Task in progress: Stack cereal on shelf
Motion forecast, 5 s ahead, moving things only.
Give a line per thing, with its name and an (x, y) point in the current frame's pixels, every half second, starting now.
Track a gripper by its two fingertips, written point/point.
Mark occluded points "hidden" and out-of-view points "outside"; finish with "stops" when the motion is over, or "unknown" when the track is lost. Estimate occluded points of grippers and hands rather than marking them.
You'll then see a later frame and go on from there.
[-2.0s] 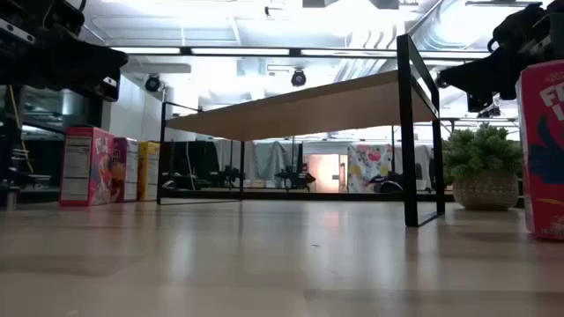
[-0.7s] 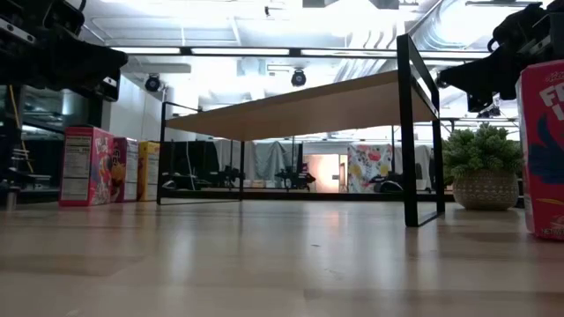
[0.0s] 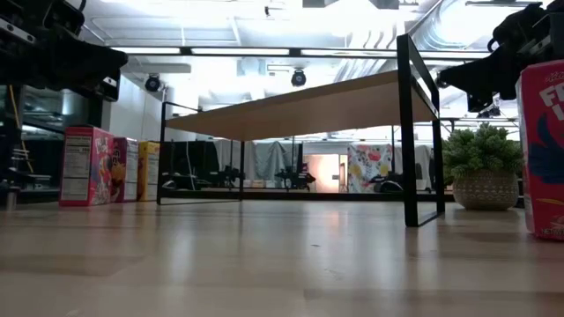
robot's right gripper: (439, 77)/(439, 77) (439, 77)/(439, 77) (439, 76)/(439, 76) outside outside outside/(542, 7) outside (559, 42)/(550, 73) outside/(557, 85) outside outside

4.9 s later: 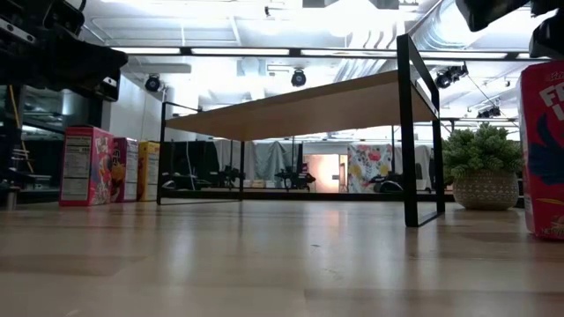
red Froot Loops box: (553, 150) (553, 150) (553, 150) (559, 140) hidden hidden (361, 31) (388, 50) (393, 53) (394, 58) (393, 62)
robot's right gripper: outside outside outside outside outside outside (369, 23)/(374, 30) (396, 33)/(399, 40) (399, 42)/(401, 49) stops

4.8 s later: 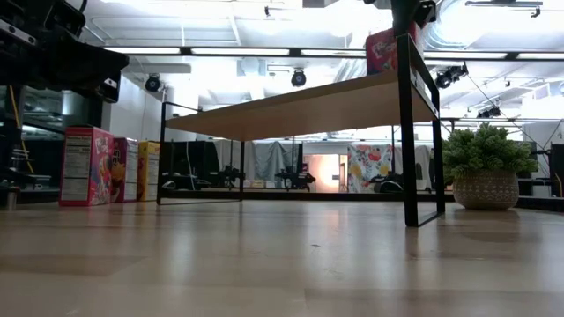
robot's left gripper: (127, 62)/(127, 62) (127, 62)/(127, 62) (127, 62)/(127, 62) (127, 62)/(127, 62) (127, 62)/(127, 62) (127, 62)/(127, 62) (127, 62)/(127, 62) (127, 62)/(127, 62) (127, 62)/(127, 62) (127, 62)/(127, 62) (128, 51)/(128, 51)
robot's right gripper: (396, 40)/(403, 52) (394, 45)/(400, 54) (390, 41)/(396, 52) (368, 36)/(374, 48) (358, 39)/(365, 50) (334, 29)/(342, 42) (325, 19)/(331, 33) (339, 1)/(342, 16) outside outside outside

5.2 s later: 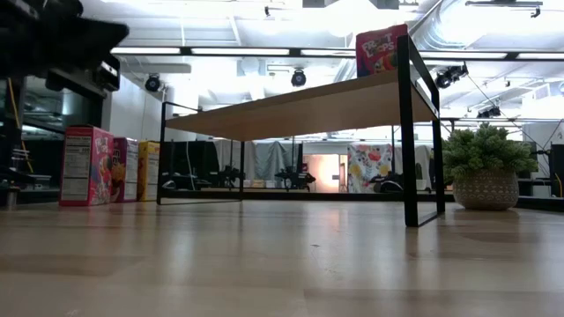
red Froot Loops box: (87, 166) (87, 166) (87, 166) (87, 166) (87, 166) (87, 166) (87, 166) (86, 166) (119, 111) (175, 20) (260, 19)
robot's left gripper: (127, 28)/(127, 28) (161, 15)/outside (153, 66)/(160, 39) (93, 103)/(118, 97) (85, 121)/(114, 121) (80, 133)/(112, 138) (79, 142)/(112, 149) (82, 145)/(104, 150) (84, 138)/(99, 141) (161, 8)/outside outside

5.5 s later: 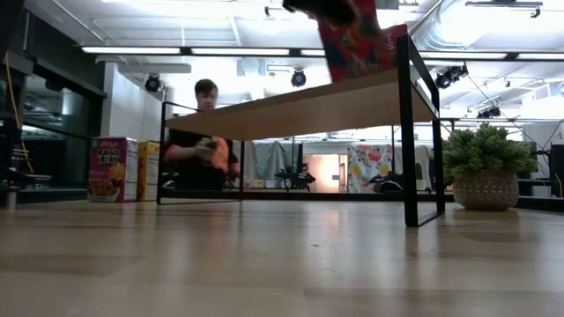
red Froot Loops box: (352, 41) (361, 41) (367, 43) (369, 50) stops
robot's left gripper: (358, 24)/(353, 21) (366, 27)/(363, 25) (367, 26)/(364, 22) (357, 8)/(354, 4) (334, 2)/outside (313, 33)/(313, 33) (335, 74)/(335, 74) (333, 76)/(333, 76) (326, 52)/(326, 52) (354, 66)/(354, 66) (349, 75)/(349, 75)
robot's right gripper: outside outside outside outside outside (407, 15)/(407, 15) (398, 51)/(398, 51) (395, 56)/(395, 56) stops

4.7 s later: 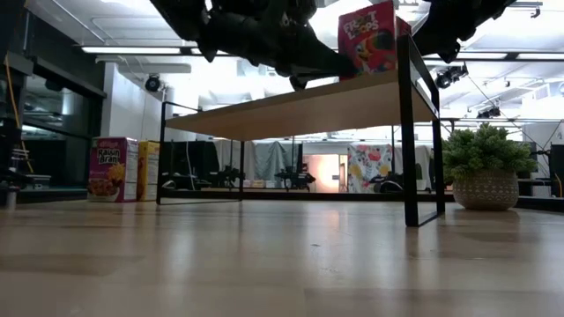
red Froot Loops box: (369, 52) (370, 53) (370, 53) (370, 53) (370, 53) (372, 56) (372, 56) (372, 56) (372, 56) (376, 55) (382, 54)
robot's left gripper: (352, 70)/(352, 70) (351, 72)/(351, 72) (361, 43)/(361, 43) (369, 38)/(369, 38) (383, 55)/(383, 55) (381, 56)/(381, 56) (317, 61)/(317, 61) (335, 74)/(335, 74) (339, 68)/(339, 68) (350, 63)/(350, 63) (328, 63)/(328, 63)
robot's right gripper: (398, 56)/(398, 56) (398, 56)/(398, 56) (399, 59)/(399, 59) (408, 50)/(408, 50) (407, 50)/(407, 50) (409, 52)/(409, 52) (417, 62)/(417, 62) stops

